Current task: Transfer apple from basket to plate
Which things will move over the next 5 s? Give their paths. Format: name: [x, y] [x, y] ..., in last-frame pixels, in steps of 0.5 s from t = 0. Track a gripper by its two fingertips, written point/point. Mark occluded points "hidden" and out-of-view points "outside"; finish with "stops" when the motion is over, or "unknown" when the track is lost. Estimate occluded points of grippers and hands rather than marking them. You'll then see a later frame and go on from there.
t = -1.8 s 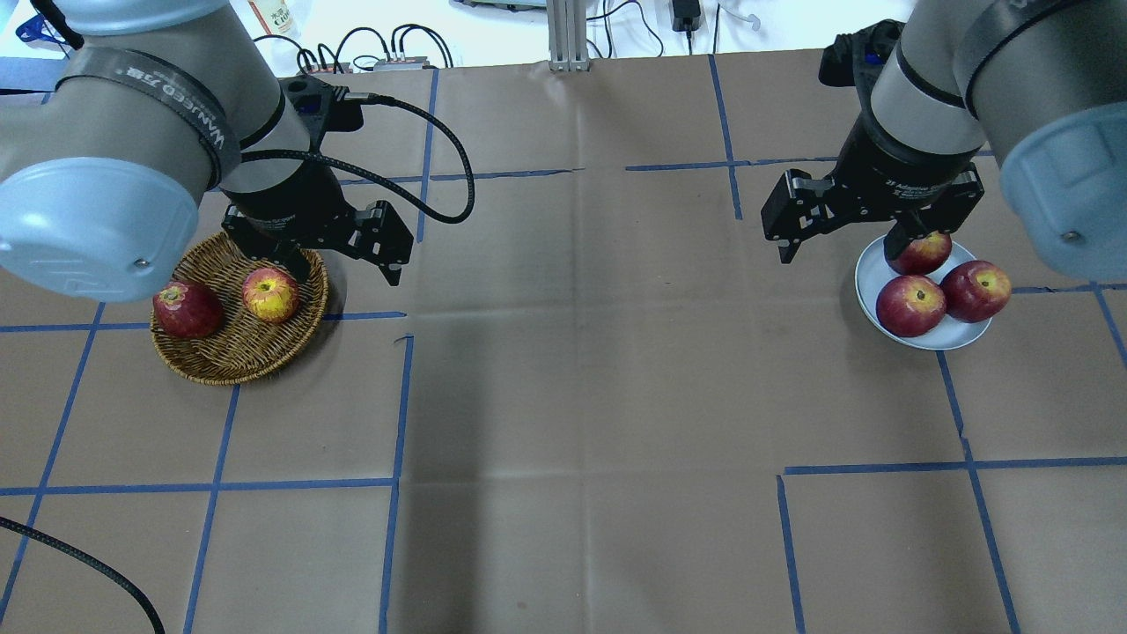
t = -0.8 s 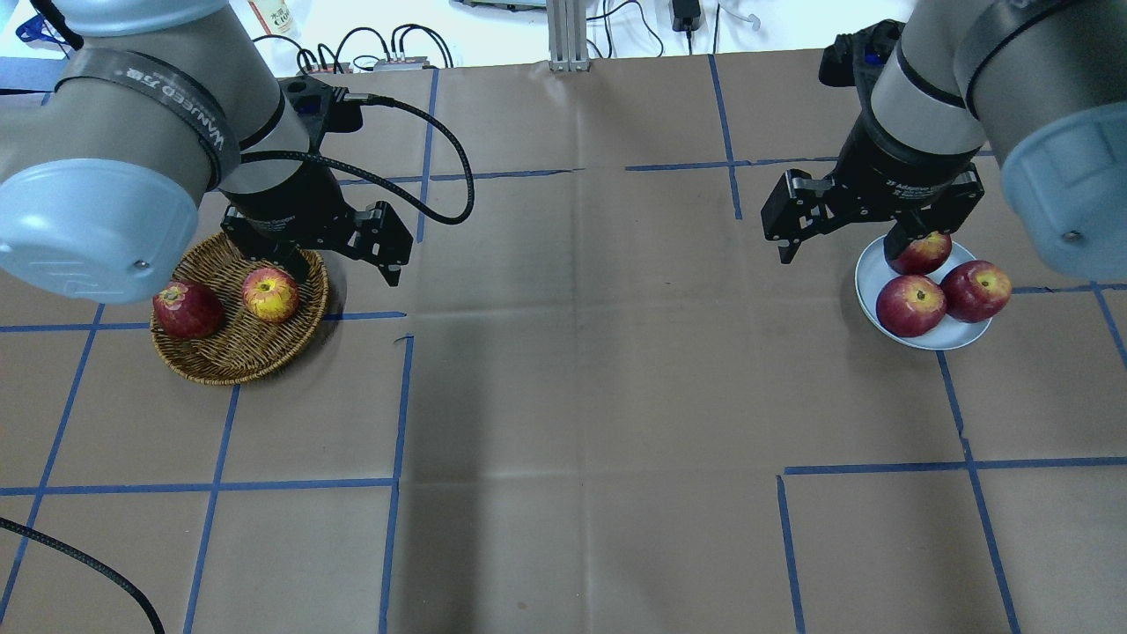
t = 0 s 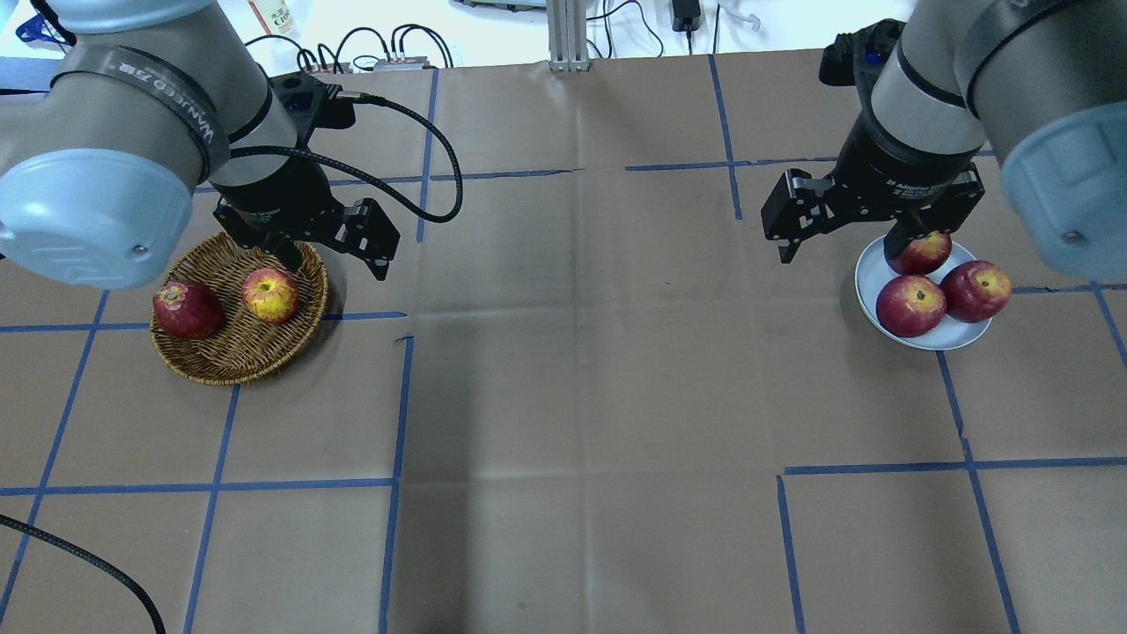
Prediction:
red-yellow apple: [269, 294] [269, 294] [269, 294] [269, 294] [269, 294] [268, 296] [262, 296] [254, 286] [333, 288] [435, 294] [532, 299]
robot's left gripper: [301, 265]/[381, 272] [255, 247]/[327, 258] [223, 251]/[286, 263] [224, 267]/[281, 279] [234, 278]/[289, 291] [245, 298]/[298, 309] [248, 296]/[287, 305] [241, 289]/[277, 296] [281, 276]/[322, 278] [409, 295]/[452, 291] [510, 303]/[550, 297]

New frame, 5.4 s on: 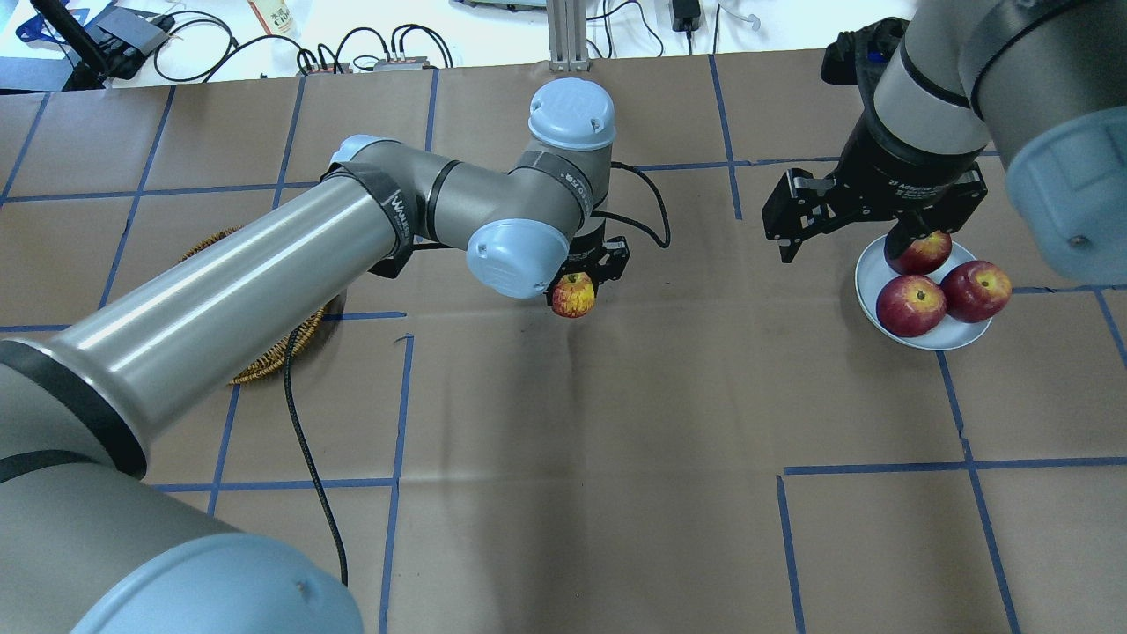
robot's left gripper: [549, 299]/[587, 292] [558, 298]/[595, 292] [559, 301]/[596, 294] [552, 305]/[604, 295] [529, 278]/[593, 268] [374, 228]/[453, 226] [249, 245]/[343, 247] [256, 272]/[348, 274] [267, 276]/[357, 279] [271, 263]/[360, 266] [273, 266]/[361, 269]
robot's right gripper: [789, 252]/[886, 250] [790, 238]/[888, 236] [786, 226]/[883, 223] [783, 216]/[879, 213] [783, 216]/[879, 213] [783, 216]/[878, 214] [754, 218]/[847, 217] [647, 214]/[732, 215] [561, 237]/[634, 242] [543, 272]/[607, 276] [555, 286]/[616, 290]

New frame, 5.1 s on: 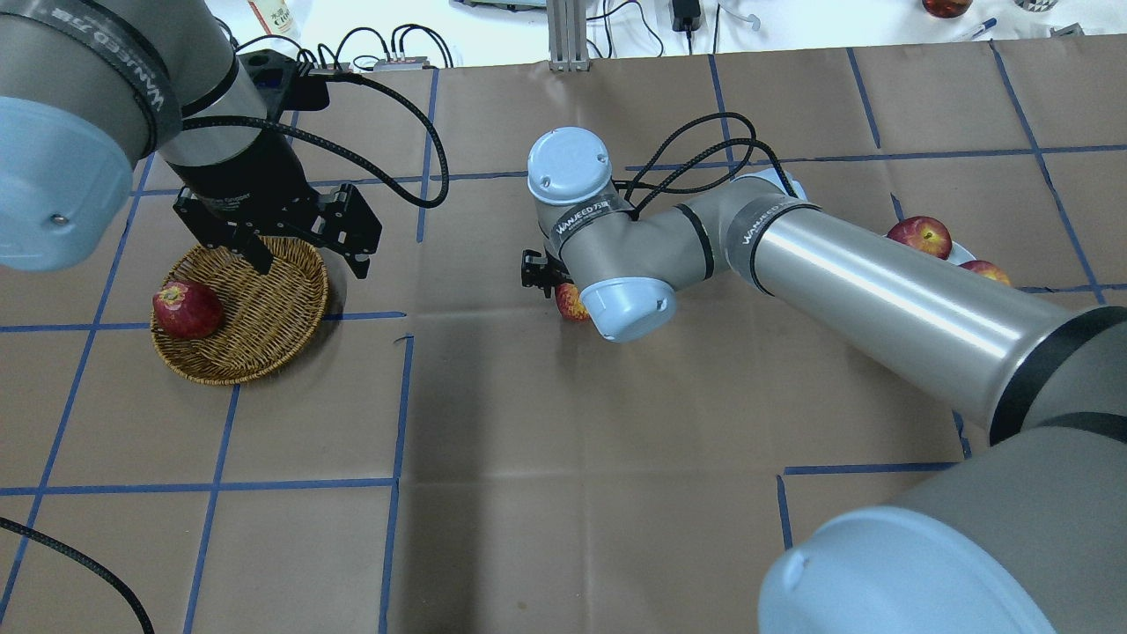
red-yellow apple: [579, 296] [584, 295] [615, 265] [646, 236] [774, 211] [920, 211] [973, 236] [989, 253] [968, 256] [960, 259] [955, 257]
robot's right gripper: [555, 289]/[616, 292] [559, 293]/[609, 296] [565, 271]/[606, 274] [626, 233]/[671, 234] [744, 212]/[794, 208] [884, 213]/[935, 205] [970, 249]/[1017, 241] [958, 257]/[1001, 247] [941, 261]/[981, 252] [936, 263]/[984, 252] [953, 237]/[1023, 221]

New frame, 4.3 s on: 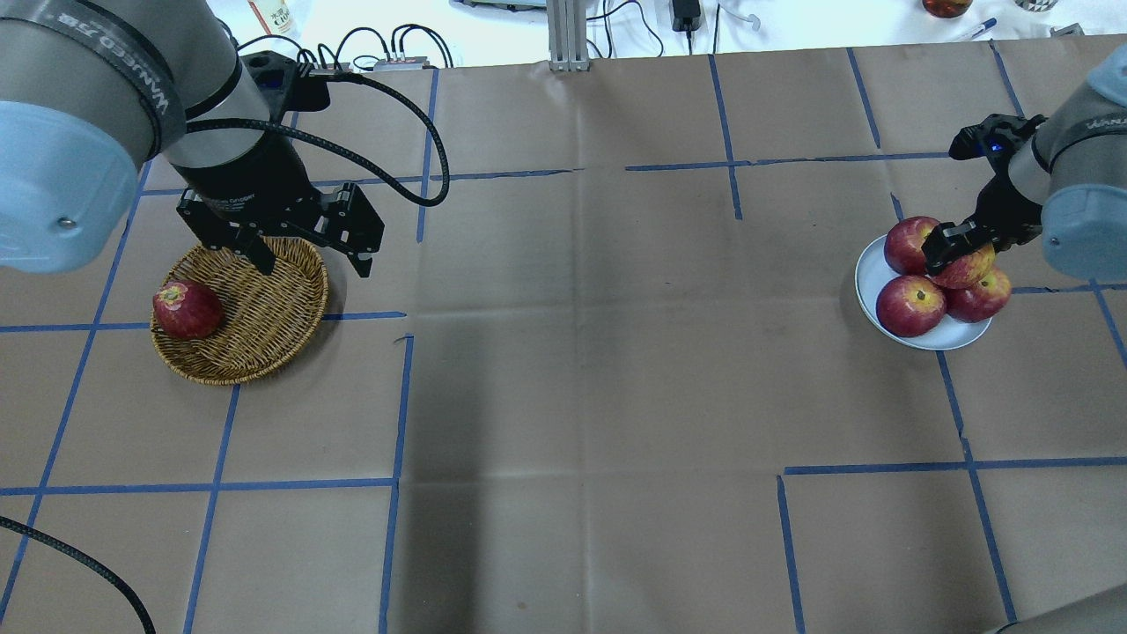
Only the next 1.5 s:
robot's right gripper: [937, 264]/[978, 255] [941, 250]/[1008, 234] [967, 206]/[1047, 191] [861, 213]/[955, 205]

